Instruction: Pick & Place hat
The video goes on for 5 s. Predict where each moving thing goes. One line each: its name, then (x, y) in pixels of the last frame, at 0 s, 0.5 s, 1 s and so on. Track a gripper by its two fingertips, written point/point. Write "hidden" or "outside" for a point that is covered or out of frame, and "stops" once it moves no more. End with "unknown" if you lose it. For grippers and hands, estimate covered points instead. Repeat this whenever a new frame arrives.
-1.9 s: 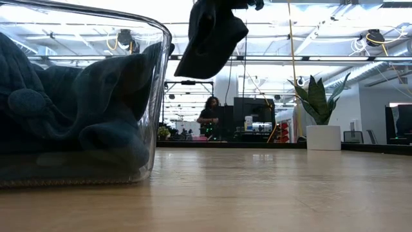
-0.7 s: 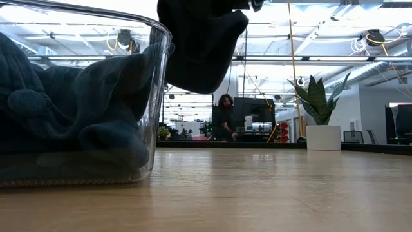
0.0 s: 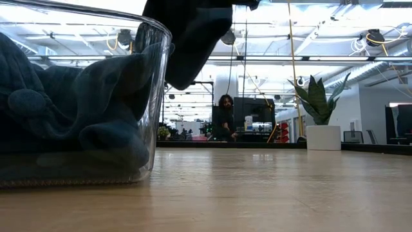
black baseball cap: (185, 34) (195, 38) (194, 41) (198, 48) (202, 49) (203, 51) (187, 48) (160, 39) (134, 31) (112, 25) (109, 28)
robot's left gripper: outside outside outside (211, 5)/(216, 1) (211, 3)/outside (218, 6)/outside (211, 10)/(211, 10) outside outside outside outside
robot's right gripper: (212, 0)/(212, 0) (213, 3)/(213, 3) (214, 1)/(214, 1) (218, 7)/(218, 7) outside outside outside (222, 13)/(223, 16) outside/(231, 5) stops

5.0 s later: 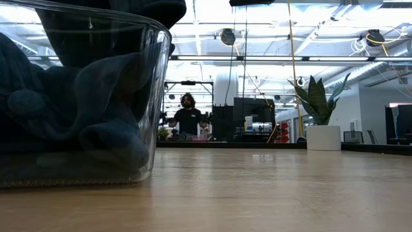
black baseball cap: (109, 28) (109, 28) (108, 28) (108, 26) (96, 29) (80, 35) (78, 35) (83, 35) (87, 35) (91, 35) (100, 35)
robot's left gripper: outside outside outside outside outside (101, 1)/(101, 1) (108, 15)/(110, 13) (123, 11)/(131, 1) outside outside outside
robot's right gripper: outside/(232, 4) outside/(231, 4) outside/(231, 4) outside/(231, 4) outside/(231, 4) outside/(231, 4) (231, 20)/(230, 25) outside outside outside outside

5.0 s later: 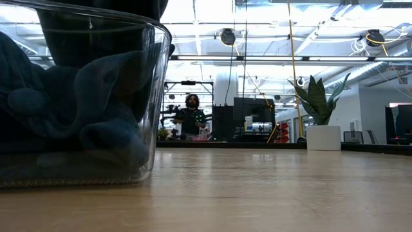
black baseball cap: (100, 35) (104, 35) (100, 37) (104, 41) (108, 42) (105, 42) (103, 42) (103, 41) (115, 32) (119, 31) (116, 35)
clear plastic bin: (77, 98) (77, 98) (77, 98) (87, 98) (94, 98) (94, 98) (94, 98) (94, 98) (96, 98) stops
blue baseball cap: (72, 108) (72, 108) (72, 108) (80, 108) (85, 108) (85, 108) (85, 108) (85, 108) (87, 109) stops
robot's left gripper: outside outside outside outside outside outside outside (2, 98)/(1, 95) (30, 92)/(35, 87) (65, 78)/(76, 71) (78, 62)/(91, 48)
robot's right gripper: outside outside (146, 17)/(146, 18) (163, 28)/(163, 28) (158, 38)/(157, 39) (180, 14)/(170, 20) outside outside outside outside outside

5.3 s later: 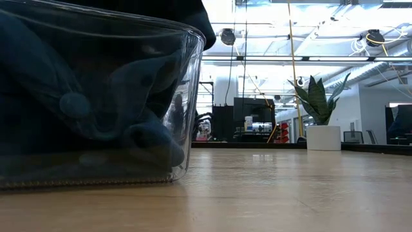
black baseball cap: (116, 35) (127, 44) (111, 43) (104, 43) (102, 41) (100, 39) (82, 39) (76, 39) stops
clear plastic bin: (98, 98) (98, 98) (83, 96) (77, 96) (77, 96) (77, 96) (75, 96) (66, 94) stops
blue baseball cap: (89, 110) (90, 112) (74, 112) (68, 112) (68, 112) (68, 112) (66, 112) (59, 113) stops
robot's left gripper: (130, 22)/outside (149, 79)/(155, 48) (136, 56)/(134, 14) (141, 2)/outside (141, 2)/outside (141, 4)/outside (143, 7)/outside (143, 7)/outside (143, 11)/outside (132, 38)/outside (117, 29)/outside
robot's right gripper: outside outside (241, 4)/(225, 18) (219, 4)/(201, 11) (182, 2)/outside outside outside outside outside outside outside

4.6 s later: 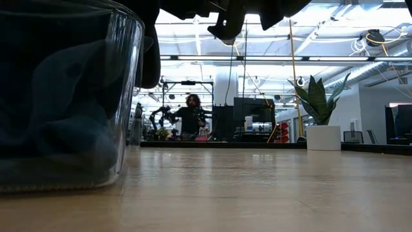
black baseball cap: (77, 39) (79, 40) (76, 46) (61, 54) (50, 63) (45, 72) (48, 71) (51, 79) (48, 80) (60, 58) (62, 48)
clear plastic bin: (66, 94) (66, 94) (62, 102) (53, 108) (47, 111) (45, 112) (50, 110) (50, 109) (44, 113) (42, 102) (44, 101)
blue baseball cap: (59, 113) (59, 113) (57, 120) (48, 125) (42, 127) (39, 127) (44, 126) (45, 127) (39, 129) (38, 123) (39, 122)
robot's left gripper: (125, 35)/outside (114, 43)/outside (97, 85)/(95, 61) (79, 87)/(83, 66) (46, 89)/(61, 79) (29, 103)/(43, 95) (53, 111)/(45, 94) (58, 110)/(17, 98) (61, 111)/(19, 107) (65, 103)/(8, 92) (80, 87)/(26, 60)
robot's right gripper: outside outside (118, 10)/(118, 9) (139, 15)/(140, 11) (173, 15)/(174, 13) (203, 3)/(204, 2) stops

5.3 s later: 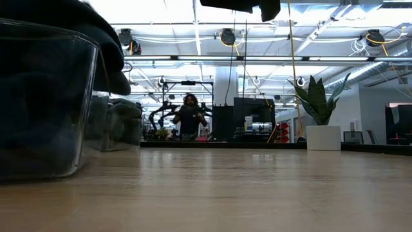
robot's left gripper: (94, 53)/(40, 12) outside outside (109, 24)/(95, 3) (108, 43)/(96, 25) (108, 46)/(96, 28) (108, 46)/(97, 31) stops
robot's right gripper: (204, 2)/(204, 1) outside outside outside (292, 20)/(291, 23) (306, 43)/(305, 45) (305, 57)/(304, 59) (305, 79)/(305, 81) (312, 69)/(310, 71) (313, 73)/(311, 75) (313, 73)/(311, 74)

